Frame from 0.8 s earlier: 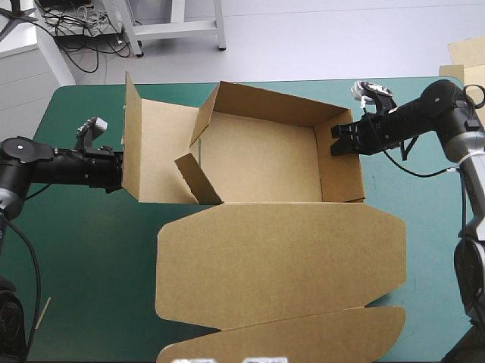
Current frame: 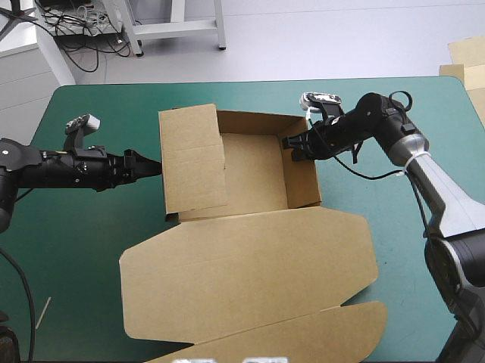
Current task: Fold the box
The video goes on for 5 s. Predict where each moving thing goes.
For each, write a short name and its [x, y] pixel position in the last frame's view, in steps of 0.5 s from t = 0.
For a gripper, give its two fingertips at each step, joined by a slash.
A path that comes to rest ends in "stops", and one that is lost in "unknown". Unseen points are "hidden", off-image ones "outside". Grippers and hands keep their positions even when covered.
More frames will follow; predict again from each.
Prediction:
brown cardboard box: [251, 247] [250, 251] [241, 253] [236, 255] [210, 258] [217, 258] [235, 257] [253, 256] [250, 256] [247, 256] [246, 256]
left gripper: [162, 166]/[162, 171] [173, 176]/[173, 181] [179, 182]/[178, 188] [178, 186]/[177, 192] [152, 194]/[151, 201] [159, 195]/[157, 201] [178, 194]/[173, 198] [196, 193]/[190, 195] [200, 191]/[193, 193] [204, 190]/[196, 191] [204, 150]/[197, 152]
right gripper: [292, 155]/[298, 159] [278, 165]/[284, 168] [276, 167]/[283, 170] [274, 170]/[281, 173] [255, 172]/[262, 175] [268, 174]/[275, 177] [290, 176]/[299, 178] [312, 178]/[322, 180] [303, 173]/[315, 174] [293, 168]/[309, 169] [289, 131]/[307, 136]

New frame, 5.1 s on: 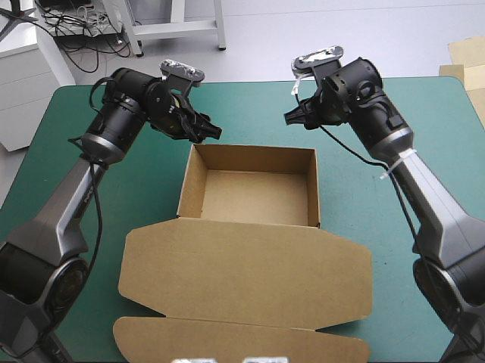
brown cardboard box: [246, 256] [246, 256] [246, 256] [247, 257] [278, 241] [345, 205] [392, 203] [402, 210] stops
left gripper: [204, 138]/[197, 141] [184, 129]/[181, 138] [140, 226]/[134, 236] [120, 317]/[113, 328] [119, 346]/[112, 357] [121, 349]/[115, 360] [121, 348]/[115, 359] [119, 347]/[113, 358] [121, 343]/[114, 356] [123, 339]/[116, 351] [125, 335]/[117, 348]
right gripper: [289, 121]/[308, 127] [292, 109]/[314, 119] [297, 159]/[316, 160] [305, 193]/[320, 190] [345, 183]/[351, 182] [424, 152]/[430, 152] outside outside outside outside [407, 278]/[408, 290]

